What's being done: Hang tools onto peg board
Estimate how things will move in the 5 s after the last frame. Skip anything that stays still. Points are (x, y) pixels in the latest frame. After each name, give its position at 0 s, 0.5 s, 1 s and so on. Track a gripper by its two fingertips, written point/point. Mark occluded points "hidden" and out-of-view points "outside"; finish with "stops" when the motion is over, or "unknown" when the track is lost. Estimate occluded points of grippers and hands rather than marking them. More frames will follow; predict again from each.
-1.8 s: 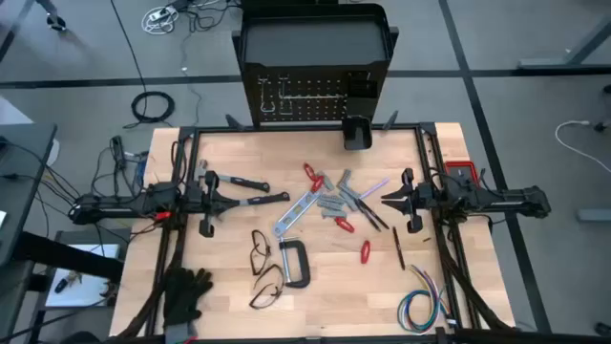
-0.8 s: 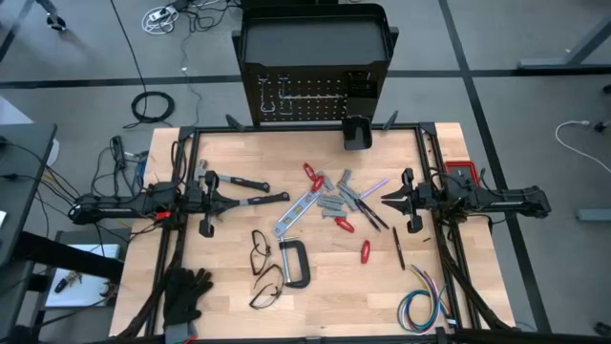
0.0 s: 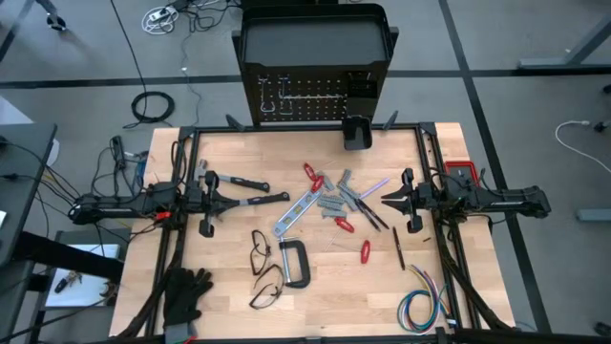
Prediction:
robot's left gripper: (240, 204)/(240, 205) (240, 204)/(240, 205) (240, 204)/(240, 205) (240, 204)/(240, 205) (236, 199)/(236, 200) (236, 193)/(236, 193) (231, 171)/(231, 172) (242, 193)/(242, 194) (240, 193)/(243, 201) (249, 197)/(252, 204) (259, 190)/(261, 198)
robot's right gripper: (381, 202)/(381, 198) (381, 202)/(381, 198) (381, 202)/(381, 198) (381, 202)/(381, 198) (384, 196)/(384, 192) (393, 179)/(392, 176) (357, 185)/(358, 182) (316, 197)/(316, 193) (297, 203)/(297, 200) (297, 211)/(297, 207) (291, 194)/(292, 190)

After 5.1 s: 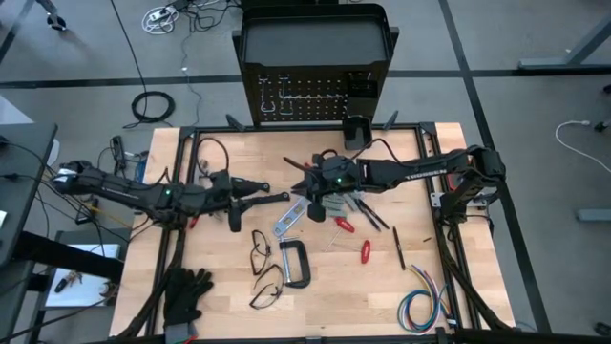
silver spirit level: (297, 211) (297, 211) (297, 211) (297, 211) (297, 211) (297, 210) (300, 208) (314, 137) (330, 61) (347, 26) (348, 37)
robot's right gripper: (292, 193)/(292, 189) (300, 202)/(300, 199) (294, 211)/(292, 203) (305, 215)/(300, 201) (302, 219)/(296, 204) (305, 217)/(301, 206) (305, 213)/(302, 203) (288, 170)/(287, 157) (321, 69)/(329, 53) (348, 32)/(360, 20) (352, 44)/(362, 33)

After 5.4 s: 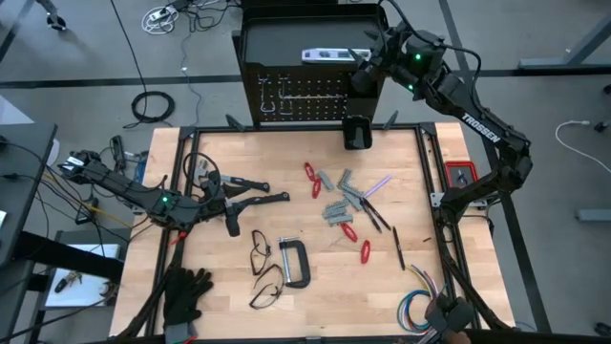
black C-clamp: (296, 263) (296, 263) (296, 263) (296, 263) (296, 263) (296, 263) (299, 260) (303, 247) (307, 224) (311, 147) (325, 72)
robot's left gripper: (251, 189)/(255, 198) (251, 190)/(255, 199) (251, 190)/(255, 199) (251, 188)/(255, 196) (251, 189)/(255, 197) (247, 183)/(251, 192) (248, 202)/(250, 211) (248, 207)/(250, 216) (249, 207)/(251, 217) (262, 212)/(264, 222) (266, 219)/(267, 229)
robot's right gripper: (349, 50)/(364, 33) (333, 77)/(342, 59) (308, 191)/(305, 174) (308, 235)/(306, 220) (295, 259)/(291, 238) (287, 257)/(284, 237) (296, 247)/(295, 233) (296, 243)/(295, 234) (303, 215)/(302, 205) (305, 124)/(311, 113) (343, 37)/(354, 31)

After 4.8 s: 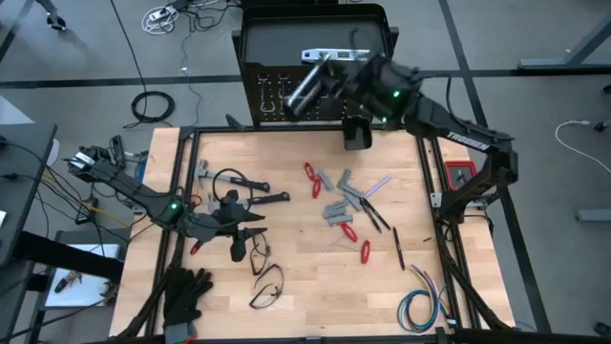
black C-clamp: (314, 91) (341, 45) (346, 44) (353, 41) (349, 46) (344, 49) stops
robot's left gripper: (264, 219)/(266, 229) (269, 221)/(271, 231) (271, 223)/(273, 233) (271, 223)/(273, 233) (271, 225)/(273, 234) (271, 228)/(273, 238) (272, 228)/(273, 238) (271, 228)/(272, 238) (272, 229)/(273, 239) (282, 225)/(284, 235) (309, 236)/(310, 245)
robot's right gripper: (320, 67)/(329, 58) (357, 32)/(369, 27) (361, 33)/(373, 29) (368, 26)/(380, 23) (361, 39)/(374, 34) (354, 47)/(374, 37) (363, 46)/(383, 35) (334, 147)/(342, 129) (346, 228)/(346, 213) (353, 242)/(355, 227) (367, 236)/(372, 222)

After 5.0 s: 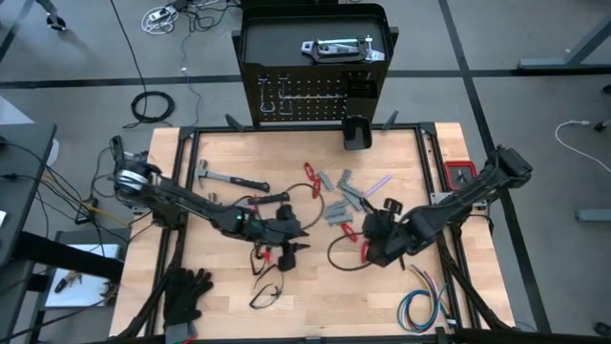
red T-handle hex key: (345, 235) (345, 235) (345, 235) (344, 234) (333, 217) (316, 190) (302, 163) (304, 138) (319, 117) (317, 106) (320, 101)
robot's left gripper: (309, 236)/(310, 245) (333, 234)/(335, 243) (340, 233)/(342, 242) (338, 232)/(340, 238) (334, 234)/(334, 234) (323, 209)/(323, 209) (295, 165)/(295, 165) (304, 142)/(304, 142) (318, 123)/(318, 123) (318, 111)/(318, 111) (317, 108)/(317, 108)
robot's right gripper: (367, 236)/(372, 222) (372, 236)/(378, 223) (372, 229)/(379, 216) (370, 227)/(377, 215) (368, 228)/(375, 215) (368, 228)/(376, 217) (360, 216)/(369, 206) (353, 204)/(364, 194) (371, 193)/(380, 183) (379, 187)/(388, 178) (385, 184)/(394, 175)

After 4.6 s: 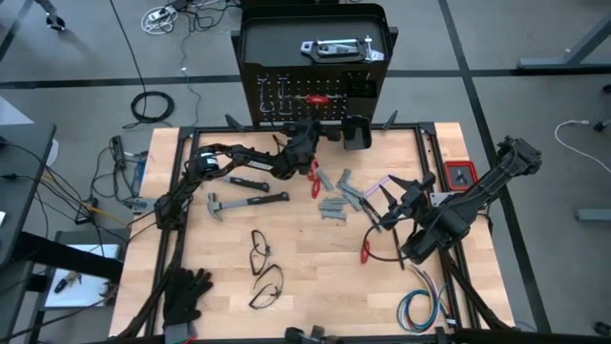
red T-handle hex key: (361, 250) (361, 250) (361, 250) (361, 250) (361, 250) (361, 250) (361, 250) (361, 250) (361, 250) (361, 250) (358, 228)
robot's left gripper: (317, 110)/(317, 110) (322, 108)/(322, 108) (323, 104)/(323, 104) (323, 106)/(326, 106) (325, 119)/(335, 122) (336, 154)/(343, 162) (339, 213)/(337, 224) (352, 229)/(350, 240) (355, 236)/(353, 246) (354, 243)/(353, 252) (349, 245)/(349, 245)

